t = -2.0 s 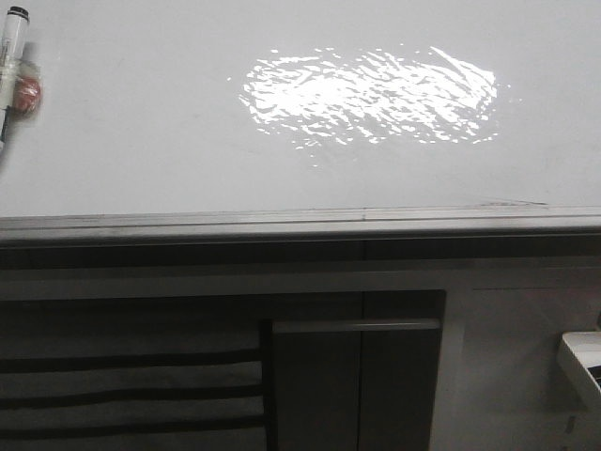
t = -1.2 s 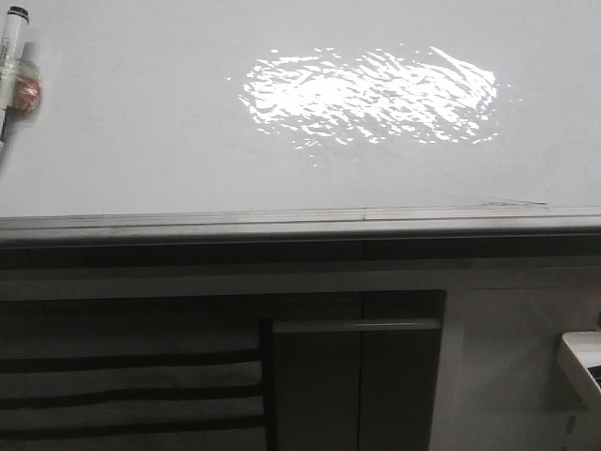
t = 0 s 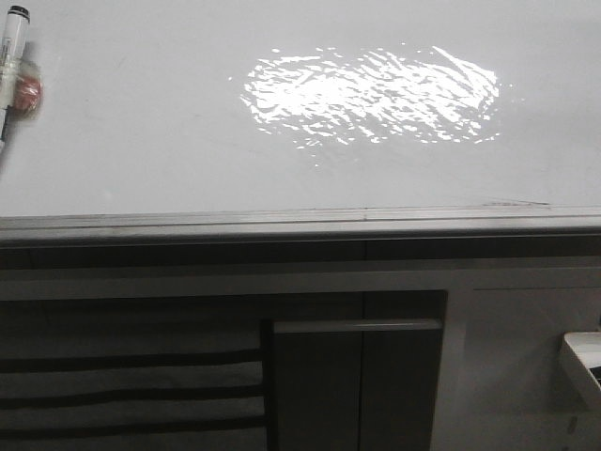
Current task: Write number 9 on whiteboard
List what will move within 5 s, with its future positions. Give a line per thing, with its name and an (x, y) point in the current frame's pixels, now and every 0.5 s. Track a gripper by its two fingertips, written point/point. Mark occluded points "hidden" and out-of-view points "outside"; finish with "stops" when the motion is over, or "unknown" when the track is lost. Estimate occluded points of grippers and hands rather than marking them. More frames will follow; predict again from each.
white marker with taped red magnet: (12, 89) (12, 89) (12, 89) (12, 89) (12, 89) (12, 89) (11, 91) (14, 93) (81, 75) (193, 103) (217, 107)
left gripper: outside outside outside outside outside (37, 128)/(0, 124) (25, 123)/(0, 116) (9, 129)/(4, 113) (53, 120)/(42, 86) (154, 154)/(146, 102) (176, 159)/(169, 103)

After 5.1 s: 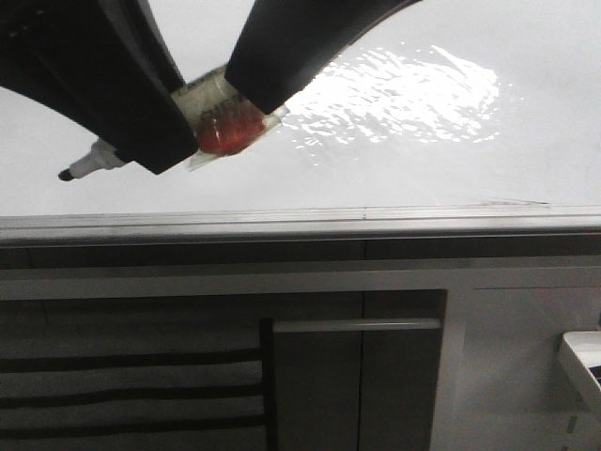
white marker with taped red magnet: (217, 106) (367, 39) (468, 38) (465, 54) (445, 64) (454, 58) (467, 38) (483, 27) (502, 30) (502, 26) (435, 52)
left gripper: (177, 159)/(170, 102) (103, 60)/(90, 29) outside outside outside outside outside (193, 51)/(179, 23) (445, 141)/(427, 80) (439, 131)/(423, 75) (372, 143)/(364, 85)
right gripper: (248, 93)/(284, 78) (396, 29)/(424, 22) (490, 27)/(519, 32) (476, 44)/(505, 54) (455, 51)/(484, 60) (477, 42)/(507, 46) (511, 21)/(539, 17) (542, 10)/(569, 1) (571, 17)/(596, 5) (568, 13)/(594, 3) outside

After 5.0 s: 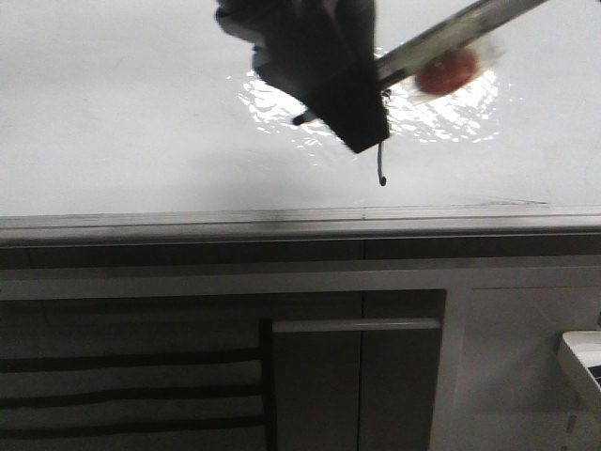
white marker with taped red magnet: (435, 52) (295, 66) (156, 80) (17, 95) stops
left gripper: (372, 143)/(364, 85) (262, 144)/(243, 103) (153, 145)/(121, 121) (43, 146)/(0, 139) outside outside outside outside outside outside outside

